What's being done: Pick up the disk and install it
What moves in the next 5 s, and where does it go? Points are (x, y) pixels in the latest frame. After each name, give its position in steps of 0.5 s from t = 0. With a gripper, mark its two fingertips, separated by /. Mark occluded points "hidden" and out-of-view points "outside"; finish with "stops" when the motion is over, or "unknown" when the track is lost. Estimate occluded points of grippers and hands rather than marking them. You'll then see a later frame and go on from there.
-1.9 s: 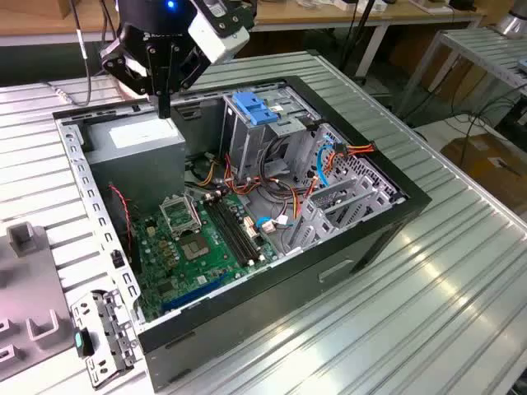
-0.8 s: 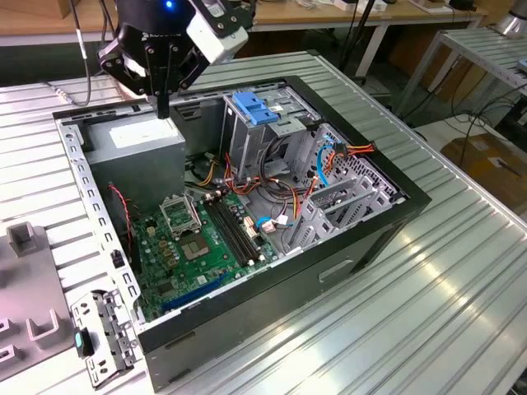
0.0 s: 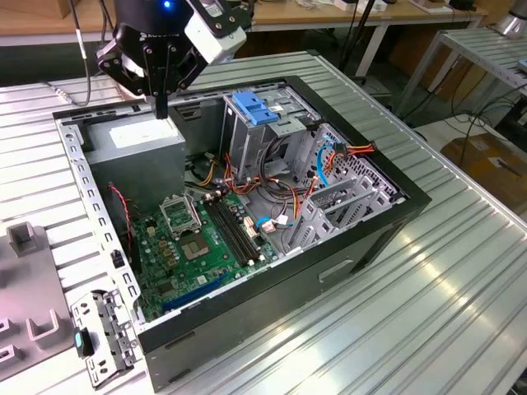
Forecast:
gripper: (164, 118)/(164, 118) (162, 118)/(162, 118) (160, 119)/(159, 119) (159, 119)/(159, 119) (158, 119)/(157, 119) (157, 120)/(156, 120) (155, 120)/(154, 120) (153, 120)/(153, 120) (151, 121)/(151, 121) (148, 122)/(148, 122) (143, 123)/(143, 123)

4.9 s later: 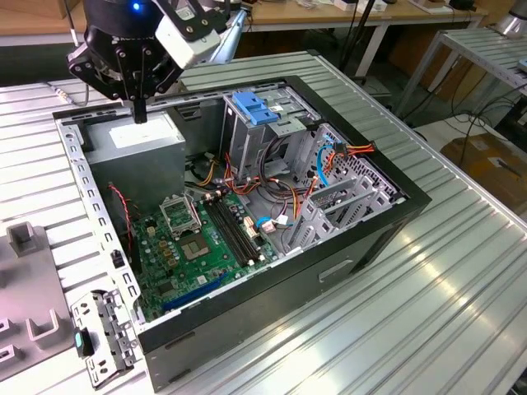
gripper: (145, 122)/(144, 122) (140, 123)/(139, 124) (136, 124)/(136, 125) (134, 125)/(133, 125) (130, 126)/(130, 126) (126, 127)/(126, 127) (121, 129)/(121, 129) (118, 129)/(117, 130) (113, 131)/(113, 131) (108, 132)/(107, 132) (101, 134)/(100, 134)

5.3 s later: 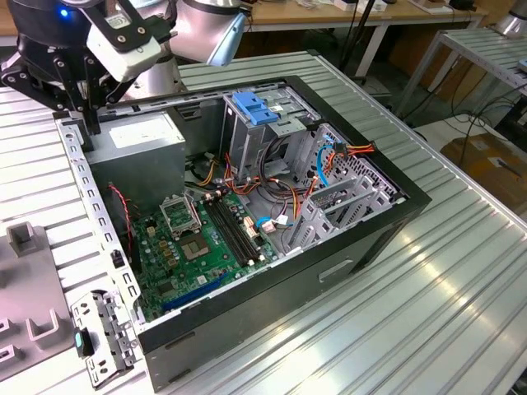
gripper: (97, 135)/(96, 135) (89, 137)/(88, 137) (80, 138)/(80, 139) (74, 140)/(73, 140) (67, 142)/(66, 142) (60, 143)/(60, 143) (54, 145)/(53, 145) (45, 147)/(45, 147) (39, 148)/(38, 148) (32, 150)/(31, 150) (24, 152)/(23, 152)

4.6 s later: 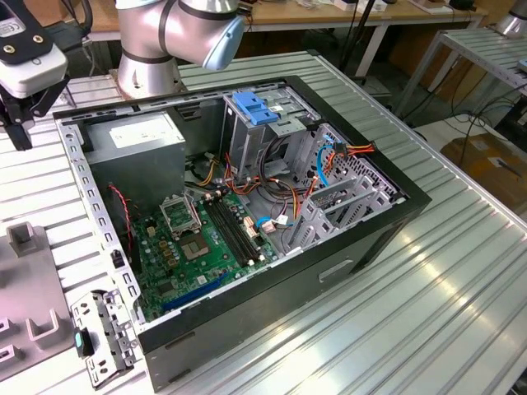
gripper: (30, 150)/(30, 151) (22, 152)/(22, 152) (16, 154)/(15, 154) (8, 156)/(7, 156) outside outside outside outside outside outside outside

